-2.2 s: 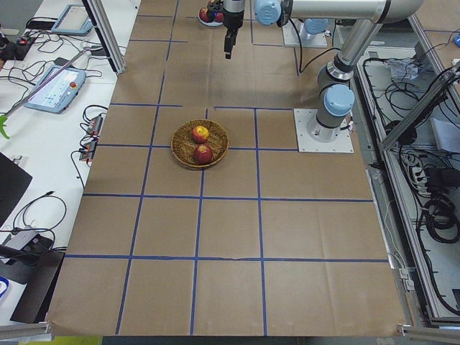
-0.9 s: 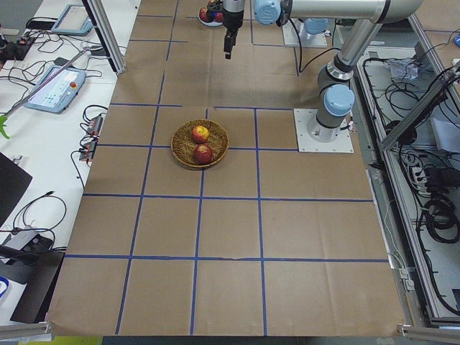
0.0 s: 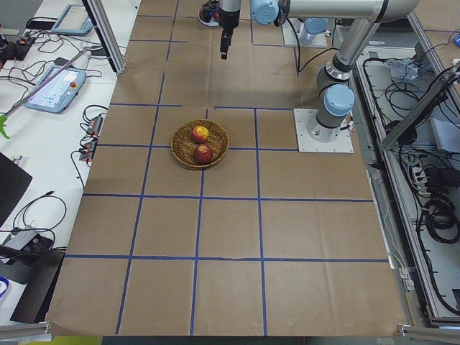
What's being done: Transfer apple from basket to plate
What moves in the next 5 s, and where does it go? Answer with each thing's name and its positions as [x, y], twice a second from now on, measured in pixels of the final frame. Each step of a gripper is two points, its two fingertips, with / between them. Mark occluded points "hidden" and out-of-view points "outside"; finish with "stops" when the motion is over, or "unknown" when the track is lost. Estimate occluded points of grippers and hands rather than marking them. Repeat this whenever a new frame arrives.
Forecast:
red-yellow apple: [201, 134] [201, 134] [201, 134] [201, 134] [201, 134] [201, 134] [201, 134] [200, 127] [200, 100] [200, 77] [203, 70]
robot's left gripper: [224, 59]/[228, 46] [222, 73]/[225, 59] [204, 96]/[212, 83] [195, 116]/[204, 102] [191, 129]/[201, 116] [191, 134]/[202, 121] [196, 142]/[206, 128] [199, 142]/[206, 132] [194, 117]/[198, 109] [201, 82]/[203, 74] [205, 70]/[206, 63]

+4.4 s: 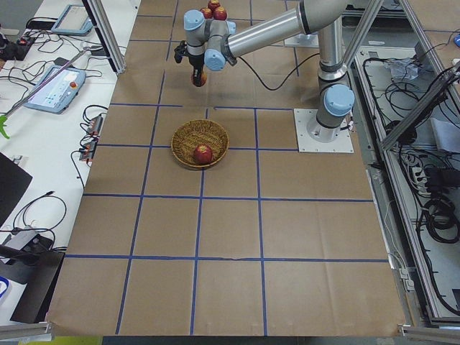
red-yellow apple: [199, 78] [202, 71] [205, 64] stops
robot's left gripper: [200, 86]/[201, 78] [204, 71]/[205, 64] [207, 71]/[208, 65] [209, 73]/[210, 66] [209, 74]/[211, 64] [207, 65]/[208, 53] [208, 51]/[211, 38] [222, 60]/[227, 45] [226, 61]/[231, 46] [226, 57]/[231, 42] [228, 52]/[234, 38]
robot's right gripper: outside outside outside outside outside outside outside [212, 6]/outside [204, 35]/[206, 24] [203, 58]/[205, 48] [206, 69]/[208, 59]

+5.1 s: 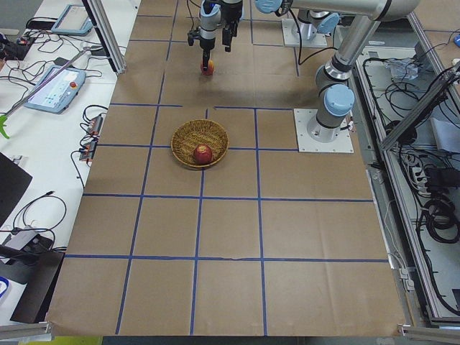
red-yellow apple: [207, 67] [204, 59] [202, 54] hidden hidden hidden [213, 8] stops
robot's right gripper: [207, 71]/[208, 60] [206, 70]/[207, 63] [201, 51]/[202, 45] [201, 11]/[201, 5] outside [210, 3]/outside [212, 5]/[210, 1] [214, 6]/[211, 0] outside outside outside

